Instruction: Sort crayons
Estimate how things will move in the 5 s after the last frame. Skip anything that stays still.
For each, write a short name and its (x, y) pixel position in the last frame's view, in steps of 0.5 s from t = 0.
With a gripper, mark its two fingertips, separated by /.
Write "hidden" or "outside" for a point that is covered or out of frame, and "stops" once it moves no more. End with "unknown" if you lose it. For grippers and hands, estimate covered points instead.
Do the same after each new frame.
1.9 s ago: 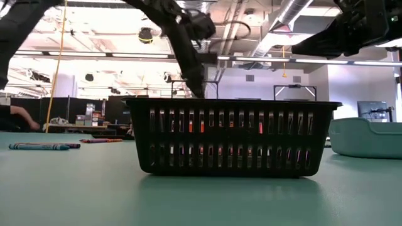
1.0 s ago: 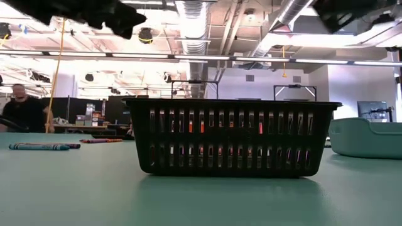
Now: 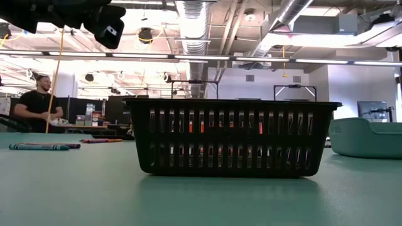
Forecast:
robot's left gripper: (124, 10)/(113, 0) (121, 22)/(110, 12) (120, 25)/(109, 16) (122, 31)/(112, 22) (121, 34)/(111, 25) (124, 37)/(115, 30) (126, 39)/(118, 32) (122, 48)/(113, 42) (115, 61)/(105, 56) (95, 97)/(88, 92) (90, 105)/(87, 102)
robot's right gripper: outside outside outside outside outside outside (268, 69)/(268, 69) (218, 96)/(218, 96) (217, 111)/(219, 109) (239, 75)/(240, 77) (229, 32)/(224, 34)

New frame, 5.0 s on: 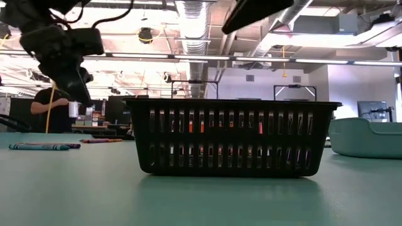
teal crayon: (39, 147) (39, 147) (39, 147) (39, 147) (39, 147) (25, 149) (11, 151) stops
magenta crayon: (44, 146) (44, 146) (44, 146) (44, 146) (44, 146) (35, 147) (29, 148) stops
purple crayon: (54, 146) (54, 146) (54, 146) (54, 146) (54, 146) (72, 138) (111, 83) (151, 26) (193, 80) (217, 157) (231, 156)
robot's left gripper: (90, 105)/(87, 102) (82, 130)/(77, 131) (82, 139)/(77, 141) (82, 143)/(77, 145) (78, 150)/(75, 151) (86, 147)/(85, 148) (147, 63)/(146, 62) outside (222, 24)/(220, 19) (207, 34)/(196, 17) (141, 70)/(139, 68)
robot's right gripper: (229, 32)/(224, 34) (238, 53)/(234, 54) (253, 32)/(248, 35) (252, 37)/(247, 38) (248, 40)/(244, 41) (247, 39)/(243, 41) (247, 39)/(243, 41) (239, 31)/(237, 33) stops

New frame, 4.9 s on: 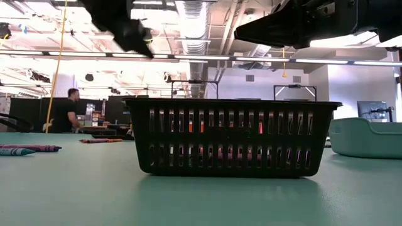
purple crayon: (96, 141) (96, 141) (96, 141) (96, 141) (96, 141) (96, 141) (98, 140) (101, 137) (104, 135) (124, 109) (172, 46)
orange crayon: (111, 141) (111, 141) (111, 141) (111, 141) (111, 141) (111, 141) (116, 140) (124, 140) (133, 140) (129, 141) (124, 141)
robot's left gripper: (153, 58)/(149, 53) (97, 105)/(95, 101) (78, 124)/(73, 124) (111, 127)/(114, 127) (103, 127)/(108, 127) (94, 138)/(99, 139) (92, 140)/(97, 141) (93, 142)/(93, 143) (100, 135)/(101, 135) (126, 112)/(127, 111) (158, 58)/(157, 56)
robot's right gripper: (238, 33)/(236, 35) (238, 34)/(236, 35) (238, 33)/(236, 35) (238, 32)/(236, 34) (236, 45)/(234, 45) stops

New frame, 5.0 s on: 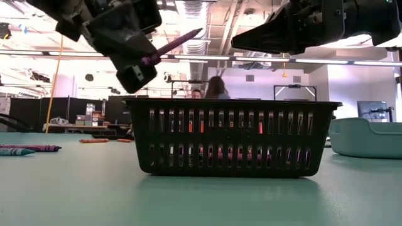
purple crayon: (172, 46) (192, 110) (208, 162) stops
robot's left gripper: (158, 58)/(157, 56) (183, 90)/(182, 86) (174, 72)/(167, 59) (157, 54)/(152, 51) (121, 94)/(111, 95) (118, 82)/(111, 84) (109, 80)/(101, 81) (108, 81)/(100, 82) (109, 80)/(100, 81) (111, 71)/(103, 71) (109, 70)/(101, 71)
robot's right gripper: (234, 42)/(233, 43) (234, 43)/(233, 44) (234, 43)/(233, 44) (249, 78)/(252, 77) (274, 109)/(278, 110) (274, 129)/(283, 129) (286, 142)/(294, 141) (290, 148)/(290, 148) (251, 106)/(251, 106) (216, 106)/(217, 105) (216, 100)/(219, 99)

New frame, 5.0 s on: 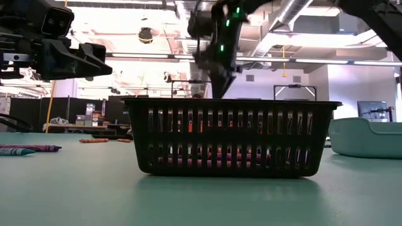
black slotted basket: (230, 137) (230, 137) (230, 137) (230, 137) (230, 137) (230, 137) (230, 137) (230, 137) (230, 137) (227, 137) (221, 137)
purple crayon: (207, 163) (207, 163) (207, 163) (207, 163) (207, 163) (207, 163) (207, 163) (207, 163) (207, 163) (204, 163) (198, 163)
robot's left gripper: (109, 70)/(101, 71) (110, 62)/(101, 62) (107, 58)/(98, 58) (107, 58)/(98, 59) (108, 49)/(99, 51) stops
robot's right gripper: (216, 100)/(219, 99) (255, 68)/(258, 72) outside outside outside outside outside outside outside outside outside

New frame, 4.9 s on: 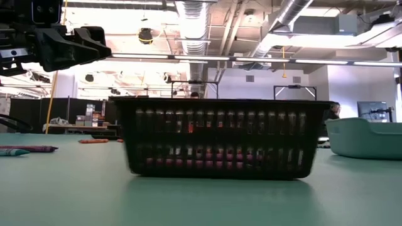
purple crayon: hidden hidden (216, 39) (183, 66) (195, 116) (204, 157) stops
robot's left gripper: (108, 51)/(99, 53) (108, 51)/(99, 52) (108, 51)/(99, 53) (108, 51)/(99, 53) (108, 51)/(99, 53) (107, 56)/(98, 56) (113, 62)/(106, 60) (147, 81)/(146, 79) (153, 96)/(154, 95) (214, 114)/(214, 114) (238, 130)/(237, 130)
robot's right gripper: outside outside (205, 34)/(205, 34) (172, 59)/(172, 60) (208, 76)/(208, 81) (254, 51)/(249, 57) (258, 13)/(254, 16) (250, 42)/(250, 43) (248, 55)/(249, 55) (252, 52)/(253, 53) (278, 50)/(279, 49)

